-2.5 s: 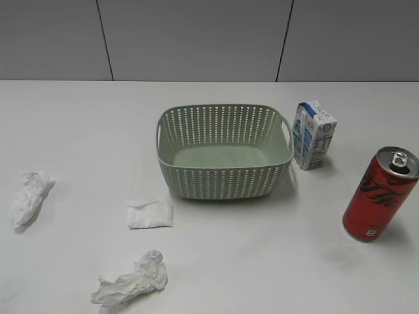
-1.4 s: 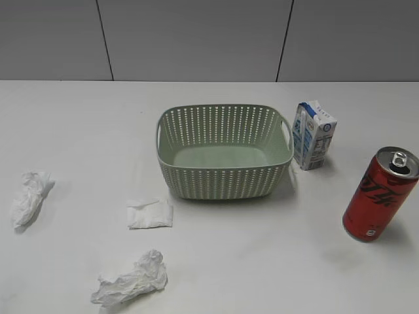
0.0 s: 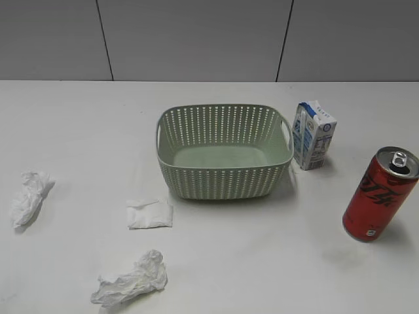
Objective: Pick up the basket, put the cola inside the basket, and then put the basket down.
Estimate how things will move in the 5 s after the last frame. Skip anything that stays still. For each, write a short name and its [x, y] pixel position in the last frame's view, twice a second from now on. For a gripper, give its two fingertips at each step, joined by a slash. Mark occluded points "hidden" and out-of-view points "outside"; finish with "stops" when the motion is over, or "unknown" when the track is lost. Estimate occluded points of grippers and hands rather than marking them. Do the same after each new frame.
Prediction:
green plastic basket: [225, 151] [225, 151] [225, 151] [225, 151] [225, 151] [225, 151] [225, 151] [225, 151] [226, 153] [210, 126] [200, 150]
robot's left gripper: outside outside outside [53, 91]/[92, 90] [133, 112]/[170, 112] [143, 142]/[178, 144] [149, 160]/[179, 160] [160, 153]/[176, 153] [167, 152]/[167, 152] [147, 128]/[147, 128] [127, 157]/[127, 157]

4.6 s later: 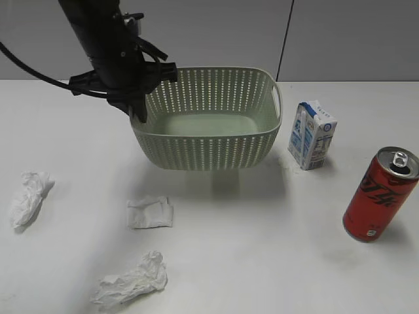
green plastic basket: [206, 118] [199, 158] [216, 170] [214, 176] [213, 176] [212, 176] stops
red cola can: [380, 194] [380, 194] [380, 194] [380, 194] [382, 198] [383, 201] [380, 140] [325, 88] [244, 122] [239, 151] [234, 156]
robot's left gripper: [143, 121]/[143, 121] [132, 158]/[132, 158] [148, 179]/[148, 179] [148, 176]/[148, 176] [148, 176]/[148, 176] [147, 175]/[147, 175] [146, 175]/[146, 175] [146, 172]/[146, 172] stops
robot's right gripper: outside outside outside [380, 141]/outside [371, 170]/outside [368, 182]/[405, 183] [380, 142]/[417, 140] [298, 20]/[337, 15] [225, 119]/[256, 105] [218, 138]/[254, 121] [203, 80]/[244, 66]

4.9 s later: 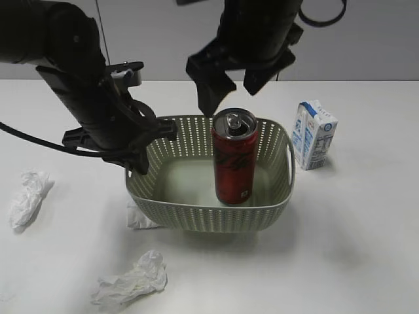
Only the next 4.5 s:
green plastic basket: [210, 173] [210, 176] [217, 161] [222, 155] [222, 161] stops
red cola can: [234, 156] [234, 158] [237, 145] [238, 141] [238, 148] stops
robot's left gripper: [146, 170]/[146, 170] [146, 171]/[146, 171] [150, 166]/[150, 166] [159, 152]/[159, 152] [160, 158]/[169, 157] [137, 133]/[175, 128] [4, 91]/[47, 93] outside outside outside
robot's right gripper: [206, 112]/[245, 96] [285, 22]/[326, 16] outside outside outside stops

